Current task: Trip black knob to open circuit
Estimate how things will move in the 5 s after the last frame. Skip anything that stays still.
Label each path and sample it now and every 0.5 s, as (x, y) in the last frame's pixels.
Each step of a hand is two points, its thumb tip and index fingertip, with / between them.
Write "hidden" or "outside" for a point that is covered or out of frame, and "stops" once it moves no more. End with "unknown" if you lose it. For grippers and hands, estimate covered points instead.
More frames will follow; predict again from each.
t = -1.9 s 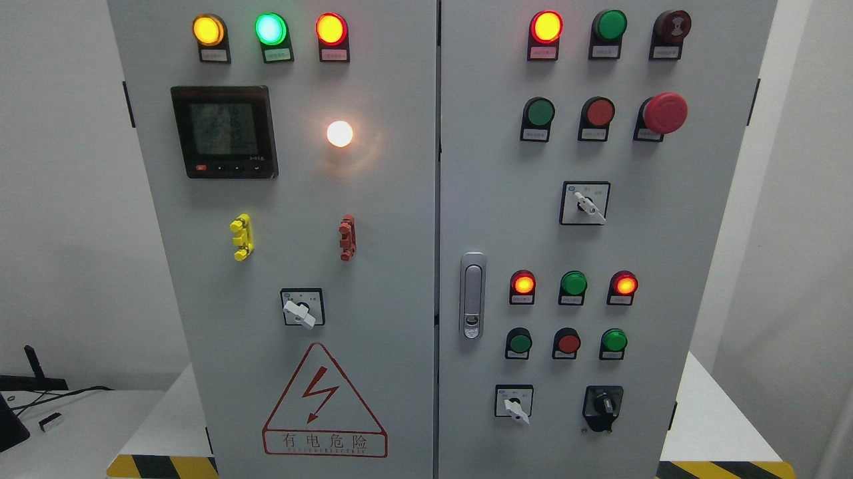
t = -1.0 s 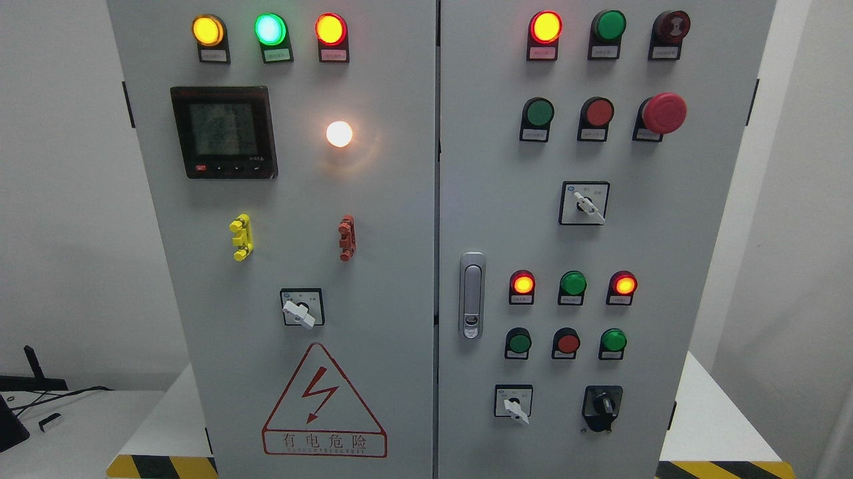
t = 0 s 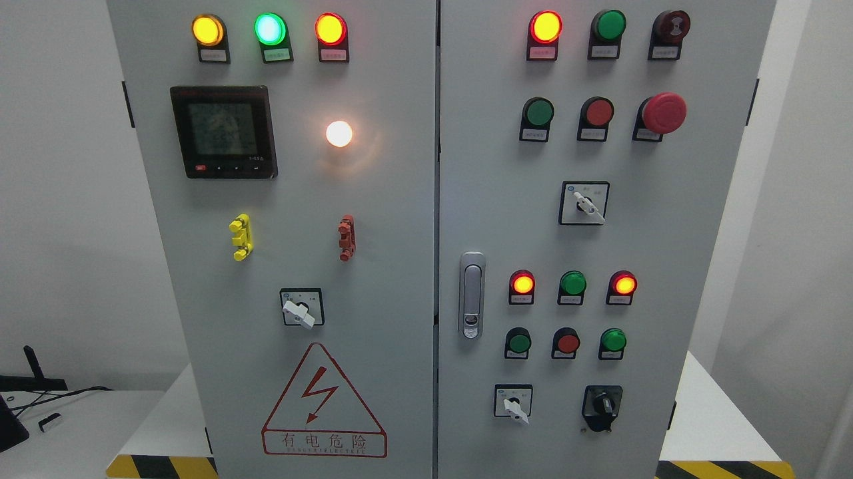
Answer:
right robot hand: outside outside outside outside outside outside outside outside (614, 472)/(632, 465) (610, 460)/(627, 455) (607, 446)/(624, 440)

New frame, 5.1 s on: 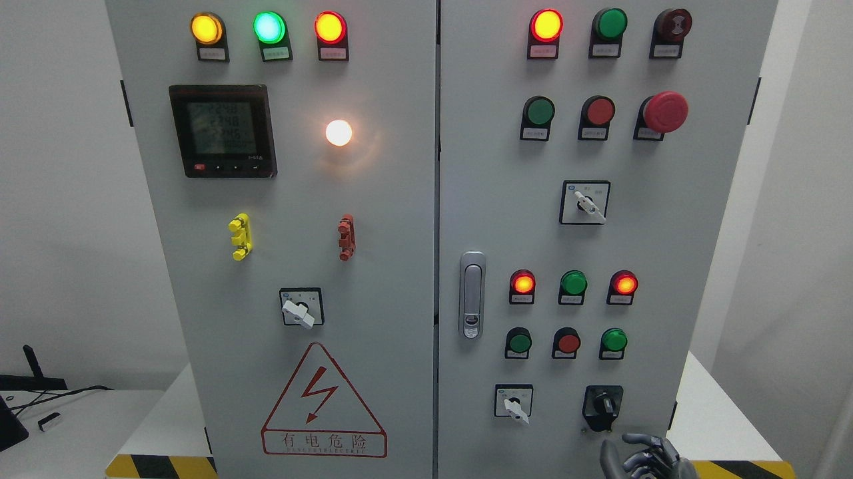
right robot hand: (606, 443)/(624, 436) (605, 434)/(624, 427) (604, 430)/(622, 423) (601, 426)/(621, 419) (598, 422)/(617, 414) (598, 420)/(616, 415) (598, 420)/(614, 416) (597, 420)/(613, 416) (591, 422)/(611, 416) (586, 421)/(608, 416) (583, 420)/(606, 416)

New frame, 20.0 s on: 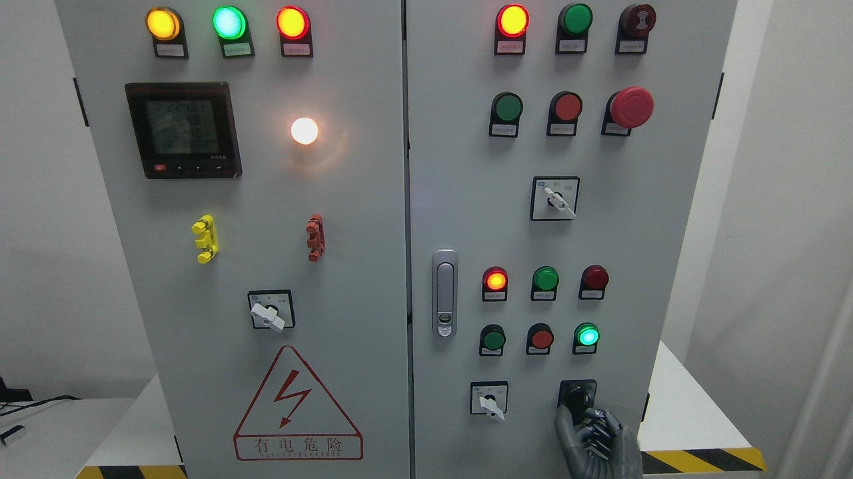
robot's right hand: (554, 428) (554, 428) (555, 428) (557, 428) (559, 428) (562, 427) (565, 427) (566, 427) stops

